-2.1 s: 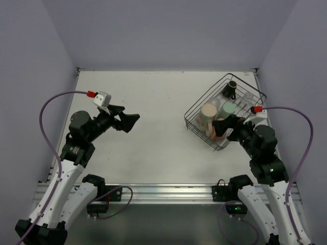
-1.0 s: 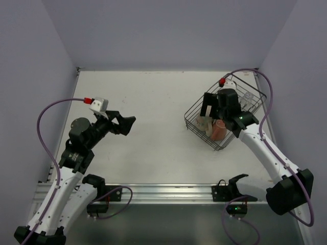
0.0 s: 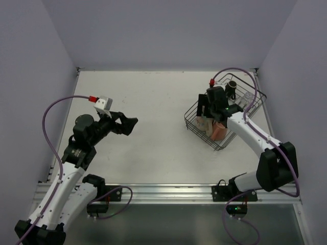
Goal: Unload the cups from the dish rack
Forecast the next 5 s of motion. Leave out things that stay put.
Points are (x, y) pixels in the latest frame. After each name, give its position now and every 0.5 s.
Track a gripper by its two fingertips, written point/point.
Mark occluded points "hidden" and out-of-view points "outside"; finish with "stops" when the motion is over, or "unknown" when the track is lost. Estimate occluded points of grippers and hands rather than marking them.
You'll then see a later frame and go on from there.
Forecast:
beige mug with coral pattern: (205, 118) (207, 102) (186, 115) (186, 117) (185, 115) (183, 115) (180, 116) (170, 117) (141, 111) (109, 104) (108, 106)
robot's left gripper: (122, 113)/(137, 119) (142, 108)/(149, 114) (168, 114)/(171, 120) (165, 112)/(169, 118) (167, 119)/(172, 123) (174, 122)/(175, 122) (173, 120)/(173, 120) (166, 119)/(166, 119) (136, 95)/(136, 95) (113, 97)/(114, 97) (114, 100)/(115, 100)
robot's right gripper: (200, 111)/(216, 112) (207, 96)/(223, 98) (191, 108)/(199, 109) (192, 108)/(199, 109) (192, 105)/(198, 106) (190, 105)/(194, 107) (190, 106)/(192, 108) (187, 112)/(192, 114) (190, 116)/(199, 116) (188, 123)/(200, 122) (187, 125)/(198, 123)

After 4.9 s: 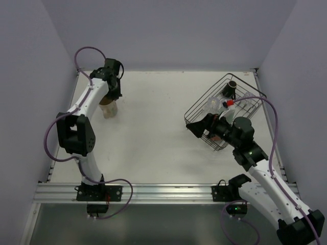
salmon pink mug: (219, 130) (219, 130) (219, 130) (219, 130) (219, 130) (218, 130) (216, 128) (214, 119) (211, 116) (206, 122) (205, 121)
robot's left gripper: (114, 99)/(115, 99) (110, 101)/(117, 101) (104, 82)/(122, 80) (136, 105)/(151, 111) (138, 114)/(151, 123) (140, 115)/(152, 125) (141, 117)/(153, 126) (163, 121)/(169, 131) (187, 123)/(193, 127) (199, 112)/(202, 116) (188, 105)/(195, 108)
robot's right gripper: (187, 125)/(198, 123) (188, 126)/(200, 124) (195, 122)/(209, 122) (209, 122)/(226, 127) (212, 121)/(229, 127) (211, 121)/(228, 127) (215, 120)/(227, 124) (218, 110)/(229, 115) (219, 105)/(228, 109) (213, 108)/(221, 111) (213, 107)/(220, 110)

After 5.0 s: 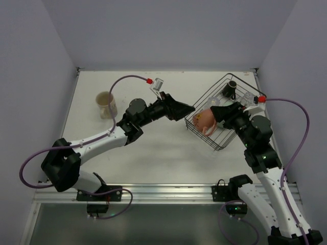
salmon pink mug: (204, 120) (204, 119) (203, 119) (202, 118) (183, 108) (148, 93) (133, 106) (131, 106) stops
robot's left gripper: (188, 106)/(194, 108) (185, 123)/(190, 122) (194, 123)/(196, 122) (198, 119)/(198, 119) (195, 115)/(195, 115) (147, 92)/(148, 92) (139, 103)/(140, 104) (137, 105)/(138, 105) (132, 103)/(139, 105) (130, 85)/(148, 88) (147, 98)/(162, 108)
robot's right gripper: (213, 106)/(220, 110) (213, 103)/(220, 107) (211, 104)/(217, 107) (211, 102)/(215, 106) (206, 108)/(214, 113) (206, 115)/(218, 117) (204, 119)/(216, 121) (203, 120)/(215, 122) (205, 119)/(218, 122) (211, 117)/(226, 121) (219, 107)/(237, 115)

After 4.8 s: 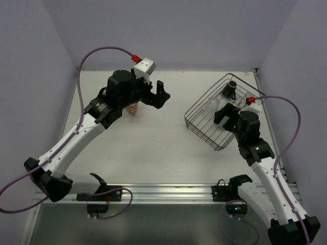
light green cup: (224, 115) (224, 115) (224, 115) (220, 111) (208, 105) (195, 110) (192, 108) (179, 84) (164, 91) (156, 100) (154, 101)
robot's left gripper: (152, 86)/(169, 95) (142, 115)/(155, 126) (142, 113)/(155, 125) (149, 116)/(161, 128) (169, 117)/(175, 123) (180, 116)/(185, 120) (183, 113)/(183, 114) (180, 93)/(180, 93) (169, 95)/(169, 95) (159, 105)/(159, 105) (158, 105)/(159, 106)
robot's right gripper: (216, 113)/(233, 119) (220, 105)/(238, 113) (220, 108)/(235, 114) (226, 102)/(239, 108) (209, 103)/(217, 106) (202, 110)/(207, 111) (200, 111)/(204, 112) (197, 115)/(205, 117) (205, 117)/(217, 120) (204, 122)/(217, 124) (203, 122)/(216, 124)

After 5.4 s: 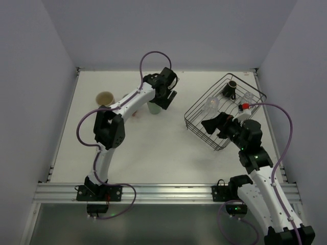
large clear glass: (211, 107) (211, 107) (211, 107) (211, 107) (211, 107) (206, 107) (195, 116) (191, 121) (186, 121) (171, 120) (142, 126)
robot's left gripper: (152, 101)/(163, 108) (150, 88)/(166, 96) (141, 79)/(159, 86) (121, 102)/(140, 110) (123, 105)/(141, 114) (139, 107)/(154, 117) (173, 123)/(180, 132) (181, 124)/(187, 129) (186, 123)/(186, 123) (170, 123)/(170, 123) (142, 134)/(143, 134)
robot's right gripper: (202, 121)/(215, 124) (207, 115)/(221, 120) (208, 101)/(223, 108) (205, 99)/(221, 105) (208, 100)/(220, 104) (211, 99)/(223, 104) (200, 113)/(205, 116) (197, 117)/(200, 119) (197, 116)/(197, 119) (196, 120)/(201, 121) (203, 120)/(214, 121)

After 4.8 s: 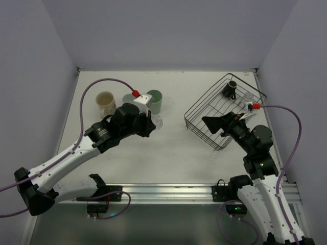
large clear glass: (153, 122) (125, 134) (119, 135) (119, 134) (119, 134) (119, 134) (119, 134) (119, 134) (119, 134) (119, 134) hidden
small black mug: (229, 89) (229, 89) (229, 89) (229, 89) (229, 89) (229, 89) (229, 89) (229, 89) (230, 89) (231, 78) (191, 111)
robot's left gripper: (154, 126)/(155, 126) (129, 137)/(130, 137) (125, 136)/(126, 136) (119, 131)/(132, 135) (124, 95)/(143, 100) (135, 114)/(148, 126) (137, 114)/(150, 126) (137, 114)/(151, 126) (138, 114)/(151, 126) (144, 116)/(157, 126) (171, 119)/(179, 125)
robot's right gripper: (203, 117)/(213, 117) (202, 123)/(213, 124) (200, 125)/(211, 126) (199, 125)/(211, 126) (205, 110)/(219, 114) (225, 84)/(234, 89) (232, 78)/(244, 84) (228, 81)/(240, 86) (228, 84)/(237, 88) (232, 72)/(242, 77) (195, 108)/(198, 110)

